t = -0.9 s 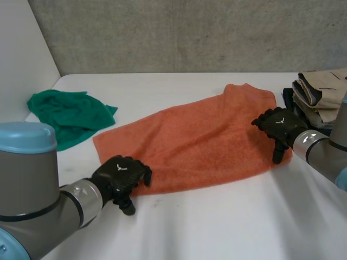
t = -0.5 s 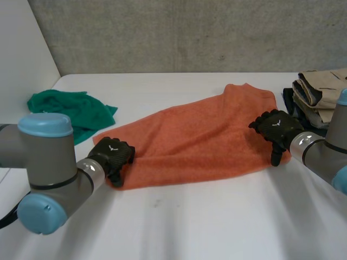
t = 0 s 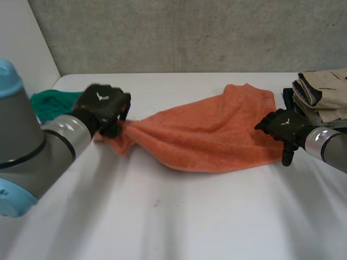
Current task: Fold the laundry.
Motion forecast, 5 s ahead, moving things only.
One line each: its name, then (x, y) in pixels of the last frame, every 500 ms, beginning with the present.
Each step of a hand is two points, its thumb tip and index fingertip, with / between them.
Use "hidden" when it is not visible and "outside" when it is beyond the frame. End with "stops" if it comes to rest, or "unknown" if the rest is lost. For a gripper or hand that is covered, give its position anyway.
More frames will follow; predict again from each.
orange towel: (203, 133) (198, 135) (197, 137) (195, 107) (184, 24) (185, 68) (185, 111) (185, 130) (184, 133) (183, 135) (183, 137)
left robot hand: (112, 133)/(121, 121) (104, 132)/(112, 121) (101, 141)/(109, 132) (104, 155)/(112, 147) outside outside (94, 155)/(105, 133) (95, 154)/(105, 135) (95, 153)/(105, 138) (95, 153)/(105, 141) (94, 163)/(104, 152)
right robot hand: (286, 164)/(256, 128) (281, 153)/(259, 125) (285, 141)/(271, 123) (301, 98)/(292, 88) (316, 11)/(310, 2) (301, 75)/(292, 53) (286, 139)/(274, 105) (277, 163)/(264, 130) (272, 162)/(260, 137) (268, 161)/(255, 145) (264, 161)/(253, 148)

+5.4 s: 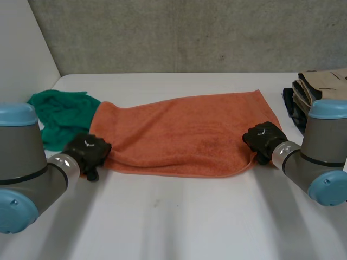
orange towel: (183, 137) (189, 130) (190, 129) (187, 142) (187, 105) (179, 58) (177, 109) (183, 116) (183, 119) (184, 123) (183, 122)
left robot hand: (93, 178)/(103, 164) (88, 158)/(101, 141) (87, 145)/(98, 132) (79, 157)/(89, 147) (74, 173)/(86, 162) outside (72, 118)/(79, 110) (70, 124)/(76, 114) (74, 137)/(81, 127) (77, 138)/(83, 129) (77, 128)/(83, 119)
right robot hand: (262, 161)/(251, 148) (260, 167)/(248, 153) (263, 169)/(249, 155) (280, 175)/(263, 161) (295, 185)/(275, 171) outside (259, 140)/(246, 122) (267, 151)/(261, 131) (279, 149)/(271, 132) (278, 154)/(267, 133) (277, 157)/(266, 136)

